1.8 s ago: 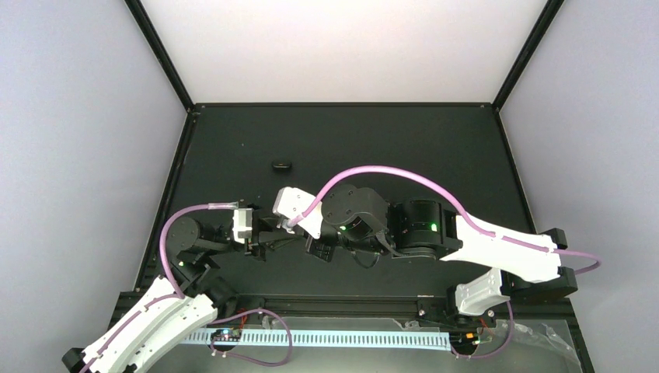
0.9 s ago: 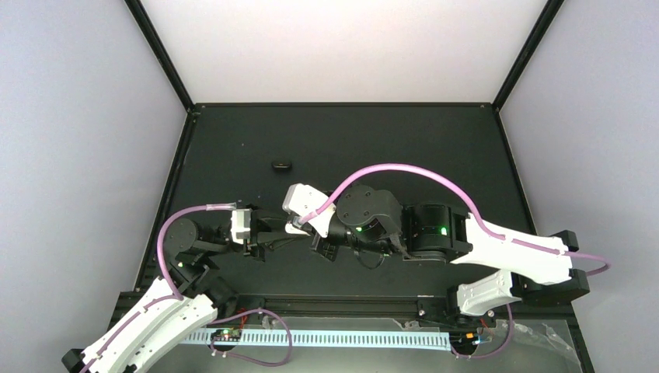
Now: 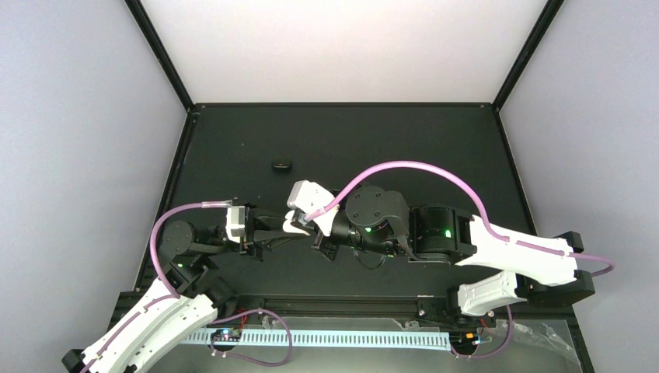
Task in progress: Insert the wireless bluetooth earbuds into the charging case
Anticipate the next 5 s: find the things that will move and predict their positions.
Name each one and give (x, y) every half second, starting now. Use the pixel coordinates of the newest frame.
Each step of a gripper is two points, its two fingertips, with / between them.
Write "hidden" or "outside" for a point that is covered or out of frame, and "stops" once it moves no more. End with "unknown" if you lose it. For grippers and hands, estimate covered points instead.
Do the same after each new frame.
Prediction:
right gripper: (293, 223)/(295, 226) (293, 223)/(294, 226) (292, 222)/(293, 225) (291, 221)/(292, 224) (290, 221)/(291, 224) (296, 218)/(297, 221) (304, 212)/(305, 215) (312, 207)/(313, 210) (312, 216)/(313, 219) stops

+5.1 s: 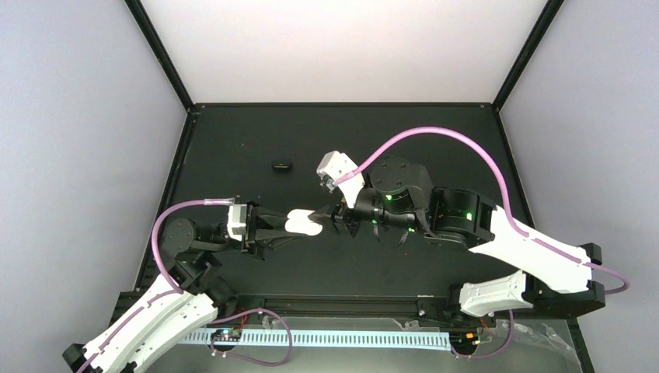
right gripper: (308, 214)/(309, 217) (328, 189)/(321, 211) (316, 198)/(311, 219) (306, 205)/(302, 226) (304, 204)/(301, 228) (302, 204)/(300, 225) (304, 205)/(301, 221) (305, 207)/(303, 218) (304, 209)/(304, 214) (302, 212)/(301, 218) (300, 211)/(298, 217)

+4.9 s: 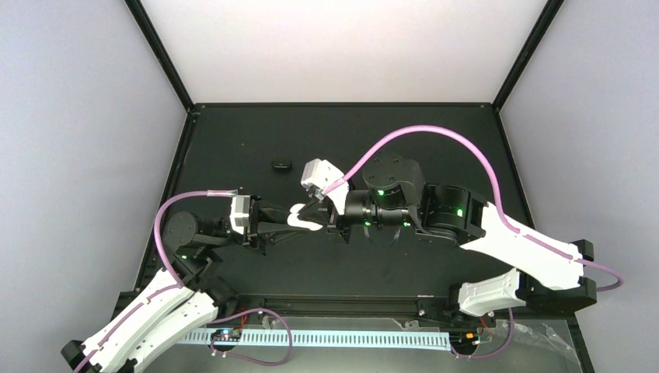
white earbud charging case: (306, 217) (306, 217) (305, 217) (305, 215) (304, 217) (305, 220) (306, 223) (307, 225) (313, 223) (325, 202) (338, 182)
left gripper: (306, 215)/(306, 231) (306, 215)/(306, 231) (305, 214)/(305, 230) (304, 213)/(304, 229) (304, 215)/(304, 231) (304, 217)/(304, 234) (306, 219)/(305, 236) (307, 221)/(305, 237) (313, 217)/(310, 233) (324, 197)/(326, 210) (336, 177)/(341, 187)
right gripper: (300, 211)/(299, 217) (299, 210)/(297, 217) (299, 207)/(296, 220) (301, 203)/(296, 224) (304, 202)/(306, 215) (317, 193)/(316, 199) (320, 186)/(311, 208) (318, 190)/(312, 211) (316, 206)/(315, 211) (341, 199)/(342, 204) (364, 195)/(367, 200)

